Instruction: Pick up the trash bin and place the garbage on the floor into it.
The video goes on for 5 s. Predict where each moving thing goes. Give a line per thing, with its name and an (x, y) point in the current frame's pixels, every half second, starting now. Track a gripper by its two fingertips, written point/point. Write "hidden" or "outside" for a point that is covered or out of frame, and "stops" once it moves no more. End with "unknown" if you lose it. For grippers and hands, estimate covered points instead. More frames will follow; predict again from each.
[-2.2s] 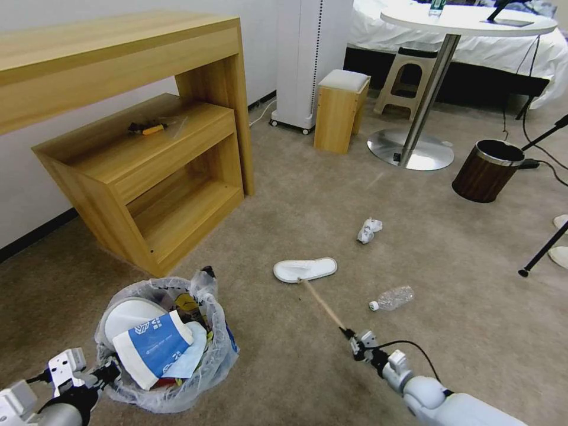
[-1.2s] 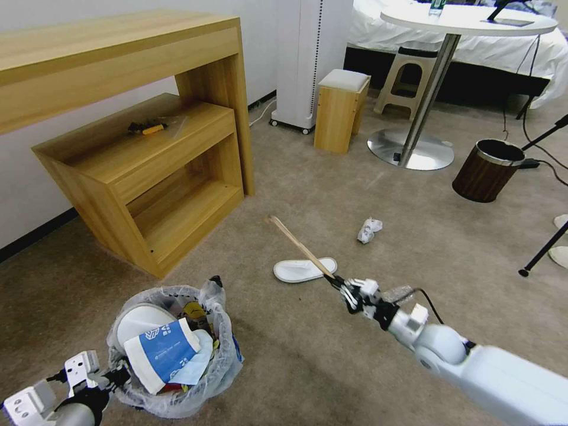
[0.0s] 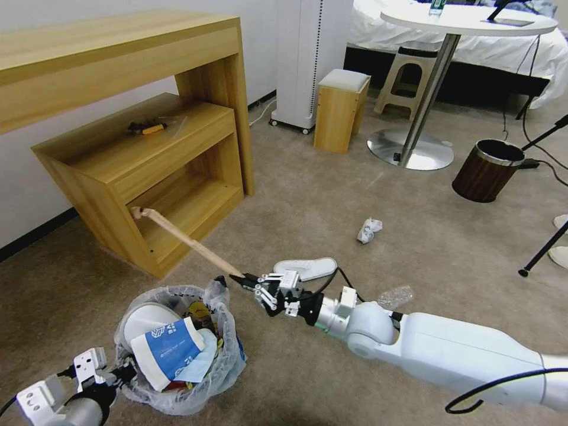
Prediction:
trash bin with plastic liner: (181, 348) (179, 345) (178, 344) (178, 345) (175, 341) (174, 339) (175, 341) (174, 342) (171, 342) (166, 340) (164, 337)
wooden stick: (188, 241) (154, 261) (130, 278) (98, 302) (113, 314) (127, 332) (133, 347) (132, 348) (127, 348) (122, 347) (118, 344)
robot's left gripper: (138, 354)/(139, 354) (137, 351)/(137, 351) (136, 351)/(136, 351) (136, 351)/(137, 351) (133, 346)/(133, 345) (134, 345)/(134, 345) (134, 347)/(134, 346) (133, 348)/(134, 348) (127, 347)/(127, 347) (122, 347)/(122, 347) (119, 342)/(119, 342)
robot's right gripper: (232, 278)/(232, 278) (204, 295)/(204, 295) (185, 308)/(185, 308) (164, 322)/(164, 322) (177, 334)/(177, 335) (185, 342)/(185, 342) (188, 334)/(180, 360) (197, 307)/(181, 358) (223, 230)/(196, 266) (319, 198)/(288, 214) (403, 210)/(368, 217)

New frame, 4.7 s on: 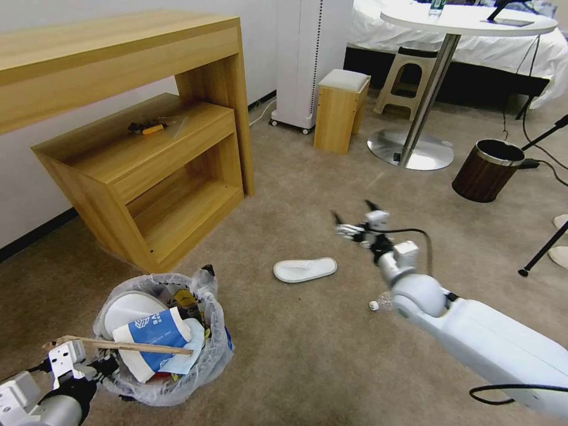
trash bin with plastic liner: (164, 338) (163, 336) (163, 335) (161, 335) (159, 335) (157, 335) (155, 334) (153, 333) (152, 334) (153, 336) (158, 339)
wooden stick: (120, 345) (118, 343) (118, 343) (116, 344) (114, 344) (112, 344) (109, 343) (108, 343) (107, 343) (108, 345) (112, 348)
clear plastic bottle: (392, 298) (392, 298) (392, 298) (392, 298) (382, 295) (371, 290) (368, 291) (373, 311) (379, 334) (383, 350) (385, 356)
robot's left gripper: (120, 344)/(120, 344) (119, 341)/(119, 341) (119, 340)/(119, 340) (116, 341)/(117, 341) (114, 342)/(115, 342) (114, 342)/(114, 342) (109, 341)/(109, 340) (108, 340)/(109, 340) (107, 341)/(108, 341) (107, 342)/(107, 341) (115, 348)/(116, 348)
robot's right gripper: (369, 202)/(335, 212) (414, 218)/(378, 223) (440, 236)/(403, 237) (428, 235)/(393, 237) (416, 237)/(381, 240) (414, 237)/(379, 240) (411, 237)/(377, 241) (411, 236)/(377, 240) (412, 235)/(378, 240) (412, 236)/(377, 242) (406, 246)/(373, 255)

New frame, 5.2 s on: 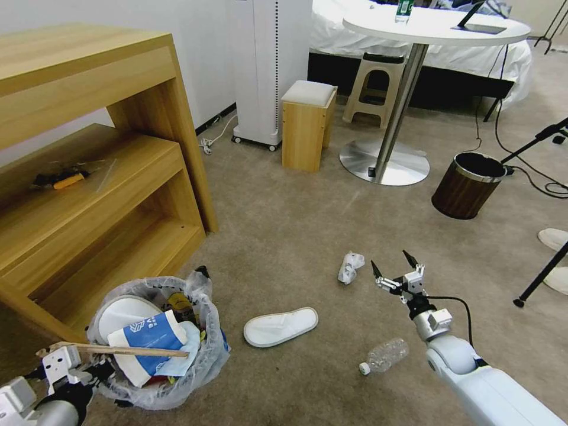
trash bin with plastic liner: (160, 341) (164, 345) (167, 344) (168, 345) (169, 345) (172, 349) stops
wooden stick: (114, 350) (118, 353) (122, 353) (123, 352) (124, 351) stops
robot's left gripper: (113, 349)/(114, 349) (120, 353)/(120, 353) (123, 352)/(123, 352) (123, 351)/(123, 351) (124, 350)/(124, 350) (127, 352)/(127, 352) stops
robot's right gripper: (403, 254)/(372, 265) (409, 275)/(379, 291) (416, 317)/(388, 334) (419, 337)/(391, 355) (416, 351)/(389, 372) (411, 362)/(380, 376) (411, 364)/(379, 373) (401, 372)/(369, 376) (401, 372)/(368, 372) (396, 361)/(364, 361) (387, 361)/(355, 363)

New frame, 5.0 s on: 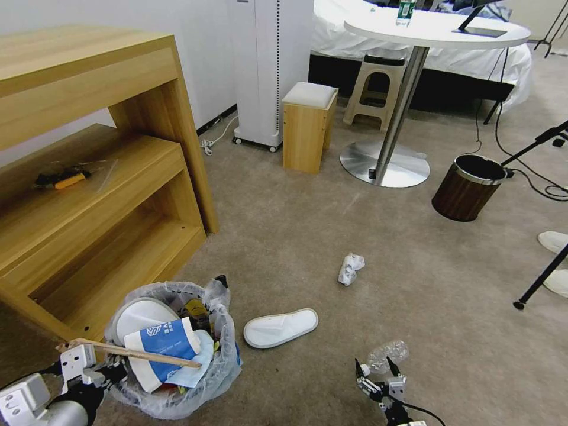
robot's right gripper: (387, 361)/(355, 363) (389, 365)/(357, 367) (389, 367)/(358, 368) (391, 369)/(359, 371) (390, 366)/(358, 368) (389, 364)/(358, 366) (402, 353)/(371, 359) (422, 327)/(390, 336) (420, 327)/(390, 336) (412, 329)/(383, 341) (402, 327)/(377, 343)

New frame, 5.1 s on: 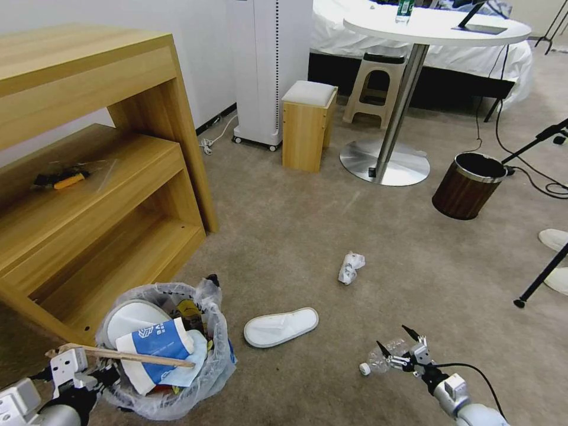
trash bin with plastic liner: (167, 349) (168, 349) (168, 348) (168, 347) (169, 345) (168, 343) (169, 342) (169, 338) stops
wooden stick: (122, 355) (122, 355) (122, 354) (122, 354) (123, 352) (122, 352) (122, 350) (123, 346) stops
robot's left gripper: (121, 354)/(122, 354) (123, 354)/(123, 354) (123, 352)/(123, 352) (123, 352)/(123, 352) (124, 351)/(124, 351) (123, 350)/(124, 350) (123, 348)/(124, 348) (124, 344)/(124, 344) stops
robot's right gripper: (404, 327)/(378, 343) (409, 331)/(386, 350) (404, 330)/(388, 357) (404, 334)/(395, 365) (404, 341)/(401, 376) (400, 330)/(398, 363) (401, 343)/(401, 376) (399, 345)/(400, 376) (399, 336)/(397, 366) (398, 336)/(396, 365) (395, 347)/(395, 372)

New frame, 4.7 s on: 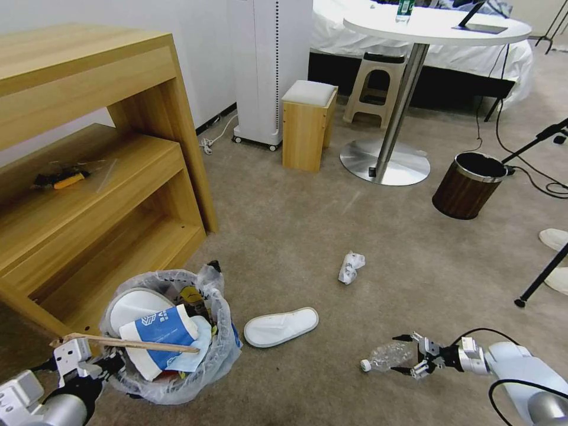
wooden stick: (125, 343) (127, 344) (128, 344) (127, 346) (128, 349) (128, 350) (128, 348) (130, 351) (134, 353) stops
clear plastic bottle: (388, 357) (383, 366) (381, 371) (385, 367) (384, 352) (375, 310) (363, 267) (331, 254) (294, 252) (276, 260) (246, 268)
robot's left gripper: (127, 341)/(128, 341) (128, 341)/(128, 341) (130, 342)/(130, 342) (130, 343)/(130, 343) (129, 348)/(129, 348) (128, 346)/(128, 346) (129, 345)/(129, 345) (129, 348)/(129, 348) (132, 349)/(132, 349) stops
robot's right gripper: (397, 339)/(395, 367) (391, 354)/(392, 372) (393, 366)/(393, 369) (396, 368)/(396, 369) (399, 348)/(399, 348) (387, 304)/(387, 304) (378, 268)/(378, 268) (340, 257)/(340, 257) (308, 251)/(308, 251) (287, 263)/(286, 263) (255, 273)/(255, 273)

